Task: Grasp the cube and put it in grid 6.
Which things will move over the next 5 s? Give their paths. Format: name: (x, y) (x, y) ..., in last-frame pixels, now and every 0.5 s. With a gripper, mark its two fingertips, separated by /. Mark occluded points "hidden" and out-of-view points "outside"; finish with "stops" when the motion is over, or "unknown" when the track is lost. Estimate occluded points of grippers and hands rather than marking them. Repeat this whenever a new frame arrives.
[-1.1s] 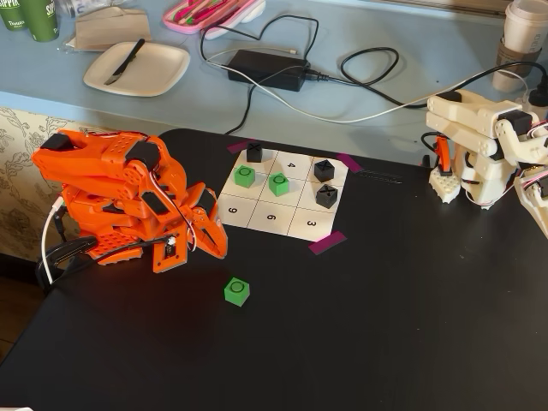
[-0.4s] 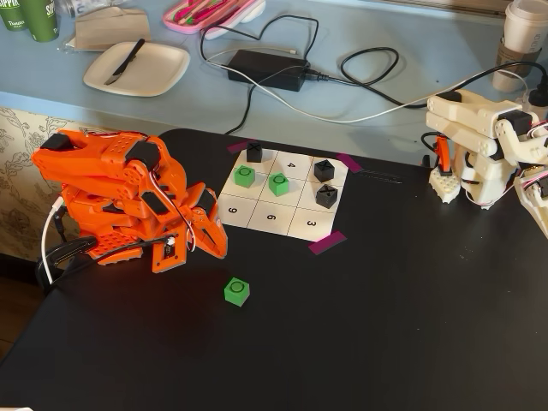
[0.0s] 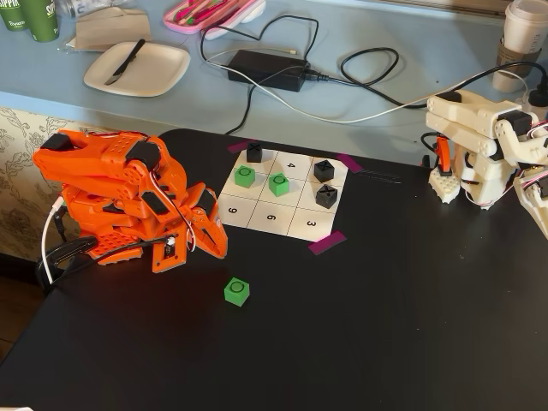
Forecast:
green cube with circle mark: (237, 292) (237, 292) (237, 292) (237, 292) (237, 292) (237, 292) (237, 292) (237, 292) (237, 292) (245, 265) (259, 220)
orange gripper: (224, 257)/(220, 258) (218, 248)/(213, 248) (234, 244)/(230, 245) (236, 236)/(231, 237) (235, 249)/(217, 250) (244, 268)/(210, 266) (245, 278)/(209, 275) (249, 286)/(213, 282) (253, 294)/(216, 290) (261, 271)/(229, 268) (276, 226)/(251, 226)

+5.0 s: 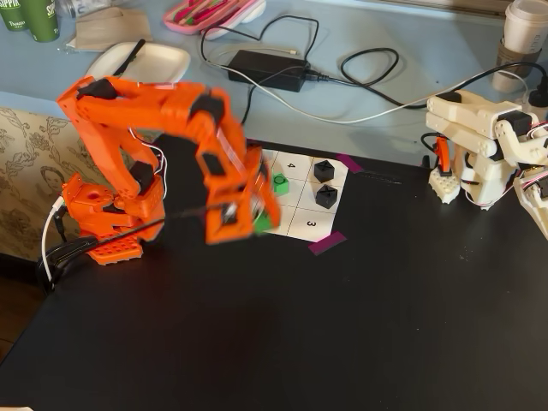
green cube with circle mark: (259, 220) (274, 194) (263, 214) (271, 209) (270, 214) stops
orange gripper: (276, 226)/(251, 226) (285, 197)/(264, 202) (273, 212)/(253, 221) (281, 206)/(260, 219) (283, 207)/(259, 222) (284, 189)/(266, 202) (254, 206)/(248, 209) (230, 260)/(226, 262) (235, 254)/(231, 257) (239, 250)/(236, 253) (240, 250)/(236, 252)

